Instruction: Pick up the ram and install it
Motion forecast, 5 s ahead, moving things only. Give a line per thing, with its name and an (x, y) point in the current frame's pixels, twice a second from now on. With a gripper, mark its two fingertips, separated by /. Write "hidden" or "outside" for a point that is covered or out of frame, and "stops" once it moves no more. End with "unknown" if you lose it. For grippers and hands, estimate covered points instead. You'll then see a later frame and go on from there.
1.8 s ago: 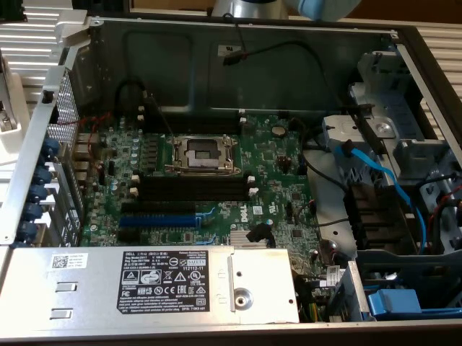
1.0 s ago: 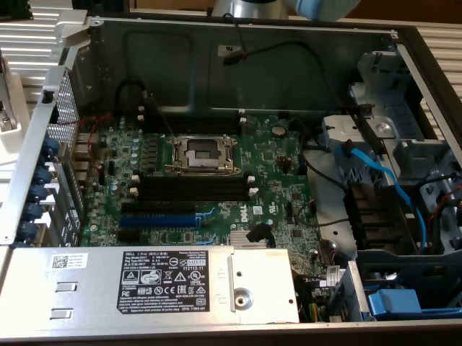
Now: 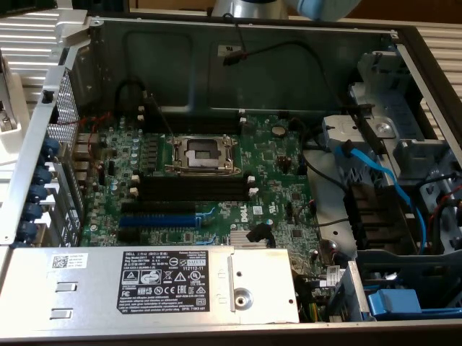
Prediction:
green RAM stick: (11, 3) (15, 2) (18, 1) hidden hidden hidden hidden hidden (91, 0) (94, 0) (107, 0)

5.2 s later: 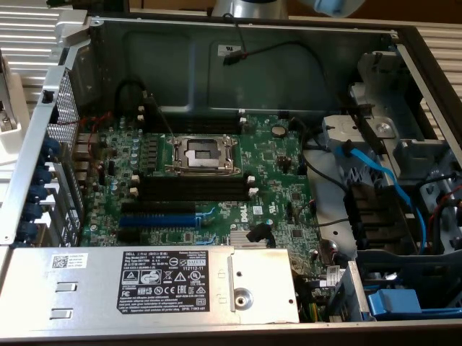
green RAM stick: (112, 0) (123, 0) (135, 0) (147, 0) (152, 2) (158, 7) (163, 13) (170, 18) (178, 23) (182, 30) (183, 35)
gripper: outside outside outside outside outside outside (161, 5)/(161, 7) (170, 13)/(170, 14) (177, 18)/(178, 19) (180, 24)/(180, 25) (181, 30)/(181, 31)

